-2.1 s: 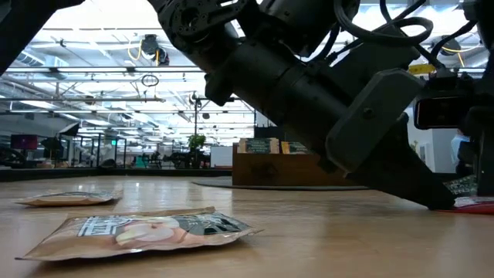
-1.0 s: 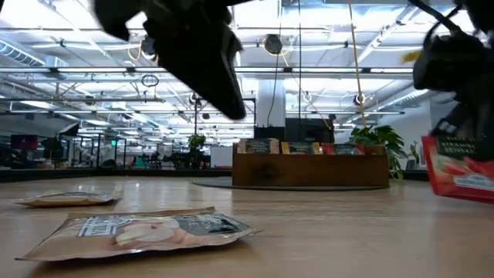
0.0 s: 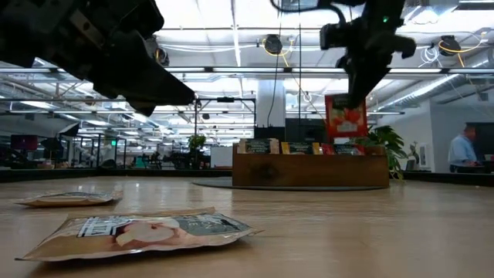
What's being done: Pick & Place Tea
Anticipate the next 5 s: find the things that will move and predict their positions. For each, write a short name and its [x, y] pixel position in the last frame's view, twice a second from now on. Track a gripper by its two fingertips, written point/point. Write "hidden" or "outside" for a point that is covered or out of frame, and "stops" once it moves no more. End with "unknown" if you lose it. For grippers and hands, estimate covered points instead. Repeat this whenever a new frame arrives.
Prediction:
red strawberry tea packet: [347, 116] [347, 133] [347, 150] [346, 161] stops
tan apple tea packet: [69, 199] [69, 199] [69, 199] [69, 199] [69, 199] [69, 199] [69, 199] [65, 199] [59, 198] [52, 198] [139, 197]
robot's left gripper: [195, 100]/[194, 98] [193, 103]/[192, 102] [192, 106]/[191, 105] [189, 111]/[188, 110] [191, 114]/[190, 112] [192, 113]/[191, 112] [183, 128]/[182, 127] [176, 139]/[175, 138] [64, 158]/[61, 157] [49, 201]/[47, 202] [130, 202]/[129, 203]
robot's right gripper: [349, 111]/[349, 111] [352, 143]/[352, 143] [352, 158]/[352, 158] [346, 155]/[343, 152] [350, 104]/[347, 102] [396, 2]/[392, 5] [398, 79]/[397, 80] [374, 82]/[374, 82] [386, 81]/[385, 81] [384, 77]/[384, 77] [374, 93]/[374, 93]

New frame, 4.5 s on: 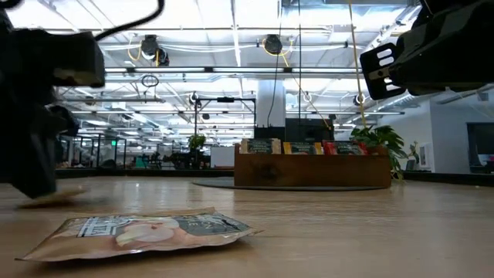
tan apple tea packet: [52, 198] [139, 197] [227, 196] [244, 198] [245, 200] [245, 203] [239, 201] [235, 200] stops
robot's left gripper: [49, 201]/[47, 202] [130, 202]/[129, 203] [194, 224]/[193, 225] [216, 207]/[215, 207] [218, 206]/[218, 207] [228, 197]/[227, 197] [201, 151]/[202, 149] [187, 200]/[194, 190] [198, 200]/[203, 187] [214, 185]/[215, 170] [207, 194]/[209, 187]
robot's right gripper: [384, 77]/[384, 77] [374, 93]/[374, 93] [294, 119]/[294, 119] [264, 173]/[264, 173] [268, 172]/[268, 172] [268, 231]/[268, 231] [282, 252]/[282, 252] stops

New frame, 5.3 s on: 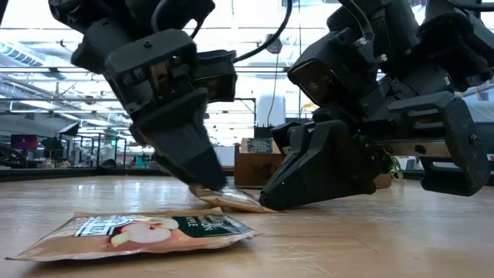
tan apple tea packet: [233, 198] [229, 185] [225, 155] [228, 97] [247, 102] [258, 133] [259, 140] [261, 149] [262, 158] stops
robot's left gripper: [212, 209]/[212, 202] [216, 202]/[214, 199] [224, 132]/[224, 131] [219, 70]/[219, 69] [239, 90]/[239, 90] [253, 120]/[253, 120] [256, 130]/[256, 131] [254, 136]/[254, 139] [253, 119]/[257, 130] [273, 100]/[272, 100] [277, 130]/[276, 131]
robot's right gripper: [283, 254]/[283, 254] [282, 254]/[282, 254] [281, 227]/[277, 224] [312, 158]/[298, 157] [327, 144]/[320, 146] [330, 145]/[325, 146] [330, 148]/[326, 148] [332, 153]/[328, 154] [332, 153]/[328, 153] [373, 80]/[373, 80] outside

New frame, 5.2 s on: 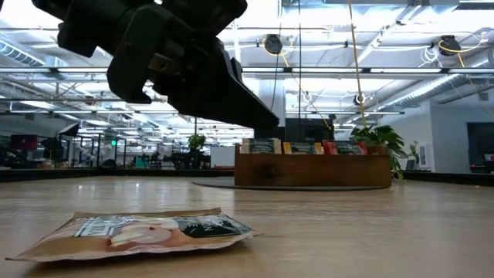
red strawberry tea packet: hidden hidden hidden hidden hidden [411, 208] [394, 207] [365, 206] [359, 206] [352, 206] [334, 197]
robot's left gripper: [279, 127]/[279, 127] [280, 128]/[280, 129] [278, 131]/[278, 131] [277, 133]/[276, 134] [276, 134]/[276, 134] [276, 134]/[276, 134] [275, 146]/[273, 146] [297, 166]/[296, 166] [298, 170]/[299, 170] [290, 179]/[292, 179] [288, 185]/[289, 184]
robot's right gripper: outside outside outside outside outside outside [406, 242]/[406, 242] [410, 185]/[410, 185] [386, 219]/[386, 219] [350, 162]/[350, 162] [393, 225]/[393, 225]

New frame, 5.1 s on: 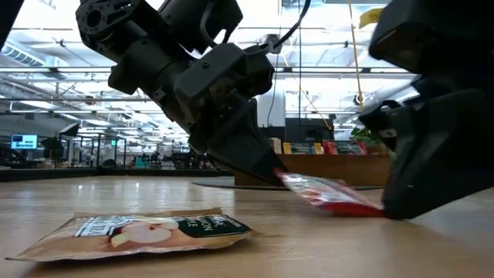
red strawberry tea packet: [330, 195] [316, 208] [316, 208] [304, 200] [297, 198] [296, 198] [291, 198] [284, 195] [285, 182] [280, 168] [291, 118]
robot's left gripper: [287, 185]/[289, 184] [285, 187]/[286, 185] [283, 189]/[284, 187] [269, 197]/[269, 195] [245, 134]/[242, 125] [227, 172]/[234, 143] [240, 205]/[250, 174] [249, 201]/[259, 175] [268, 179]/[271, 171] [275, 154]/[275, 154] [284, 80]/[284, 80]
robot's right gripper: [387, 237]/[387, 237] [390, 251]/[390, 251] [349, 163]/[349, 163] [348, 232]/[348, 232] [360, 254]/[360, 254] [362, 257]/[362, 257] [348, 250]/[348, 250] [338, 246]/[338, 246] [329, 237]/[329, 237] [363, 188]/[363, 188] [362, 57]/[348, 66]

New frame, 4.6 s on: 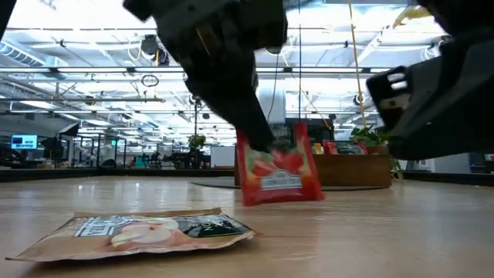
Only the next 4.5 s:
red strawberry tea packet: [279, 164] [294, 106] [301, 107] [309, 126] [329, 133] [356, 83] [356, 102] [354, 136] [355, 147] [355, 150]
robot's left gripper: [269, 146]/[269, 146] [287, 75]/[287, 75] [296, 85]/[296, 85] [300, 93]/[300, 92] [260, 98]/[257, 93] [224, 110]/[223, 110] [234, 126]/[233, 126] [239, 120]/[238, 119] [246, 114]/[244, 112] [249, 113]/[248, 112]
robot's right gripper: [384, 159]/[383, 159] [345, 56]/[332, 68] [304, 76]/[297, 89] [301, 90]/[301, 90] [319, 116]/[319, 116] [366, 50]/[366, 50] [353, 97]/[353, 97] [347, 126]/[347, 126] [351, 139]/[351, 139] [345, 130]/[344, 131]

